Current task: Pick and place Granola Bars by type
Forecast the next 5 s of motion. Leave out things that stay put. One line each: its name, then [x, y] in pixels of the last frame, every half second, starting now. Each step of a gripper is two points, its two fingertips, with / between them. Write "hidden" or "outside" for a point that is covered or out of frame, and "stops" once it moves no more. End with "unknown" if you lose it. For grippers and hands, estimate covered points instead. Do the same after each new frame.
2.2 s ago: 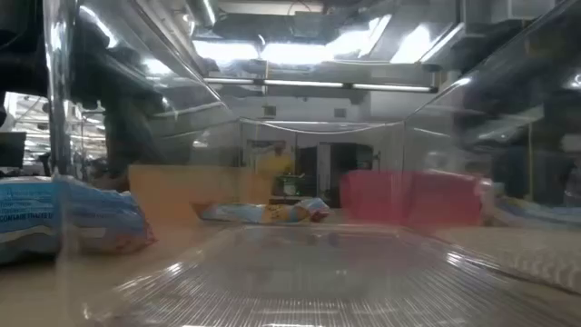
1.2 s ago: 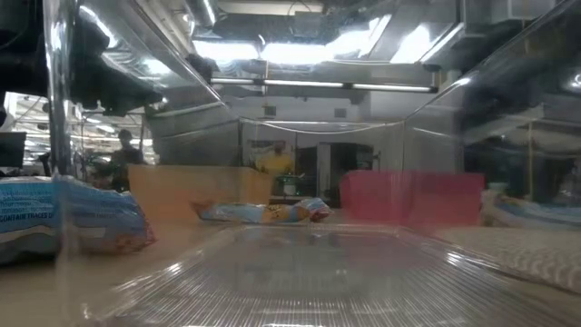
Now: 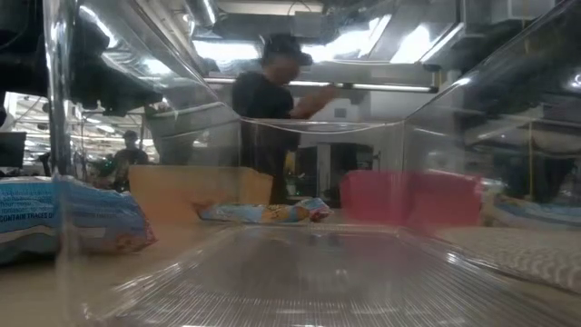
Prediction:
robot's right gripper: [464, 88]/[458, 89] [464, 88]/[458, 89] [464, 88]/[458, 89] [464, 88]/[458, 89] [464, 88]/[458, 89] [463, 82]/[458, 84] [463, 70]/[458, 75] [468, 37]/[464, 44] [466, 69]/[468, 74] [483, 78]/[485, 83] [509, 121]/[515, 122]

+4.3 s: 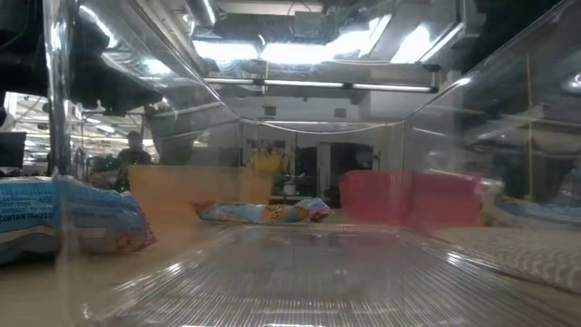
red-wrapped granola bar: [537, 197] [537, 197] [537, 197] [537, 197] [537, 197] [537, 197] [537, 197] [537, 196] [524, 183] [493, 157] [458, 109]
robot's right gripper: [474, 69]/[477, 73] [496, 106]/[501, 109] [503, 132]/[519, 132] [500, 154]/[521, 150] [535, 218]/[561, 214] [533, 226]/[560, 225] [542, 226]/[552, 225] [544, 224]/[548, 224] [512, 185]/[516, 185] [477, 142]/[480, 142] [443, 98]/[446, 98]

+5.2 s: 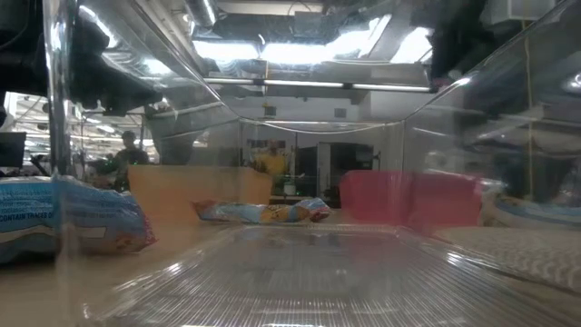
red-wrapped granola bar: [442, 84] [424, 55] [408, 34] [398, 55] [395, 119] [402, 162] hidden hidden hidden hidden hidden
robot's right gripper: [434, 84]/[436, 85] [419, 46]/[421, 46] [414, 37]/[415, 38] [398, 68]/[399, 68] [399, 141]/[400, 141] [410, 181]/[411, 181] [409, 202]/[411, 202] [401, 199]/[407, 201] [396, 174]/[403, 179] [433, 134]/[440, 144] [496, 115]/[498, 132]

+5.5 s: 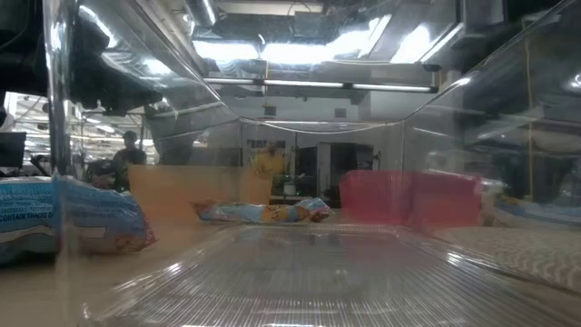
robot's right gripper: outside outside outside outside outside outside outside outside outside outside [494, 104]/[493, 106]

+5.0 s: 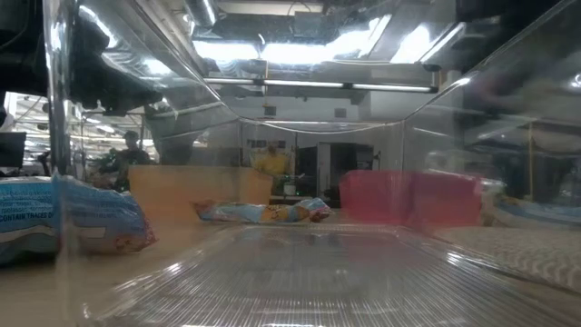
red-wrapped granola bar: [554, 84] [411, 95] [393, 120] [390, 147] [390, 163] hidden hidden hidden hidden hidden hidden
robot's right gripper: [494, 104]/[493, 106] [405, 111]/[405, 112] [393, 125]/[394, 126] [394, 168]/[395, 168] [399, 186]/[400, 186] [400, 193]/[402, 193] [400, 193]/[402, 193] [398, 193]/[406, 193] [384, 163]/[393, 164] [344, 108]/[348, 117] [317, 115]/[321, 129]

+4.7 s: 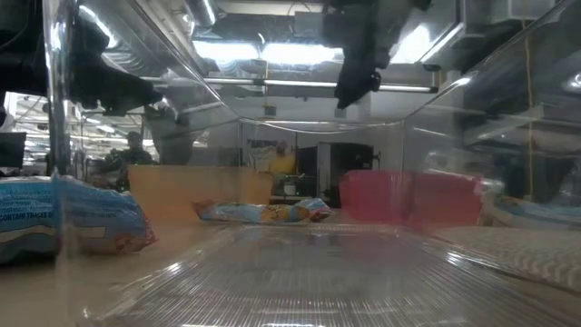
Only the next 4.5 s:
red-wrapped granola bar: [315, 210] [315, 210] [315, 210] [315, 210] [316, 210] [314, 211] [311, 210] [310, 190] [313, 141] [336, 92]
robot's right gripper: [336, 103]/[339, 113] [309, 134]/[316, 146] [293, 164]/[303, 174] [304, 183]/[316, 188] [307, 201]/[320, 204] [307, 213]/[319, 214] [305, 211]/[310, 213] [311, 194]/[311, 194] [306, 139]/[306, 139] [336, 94]/[336, 95]

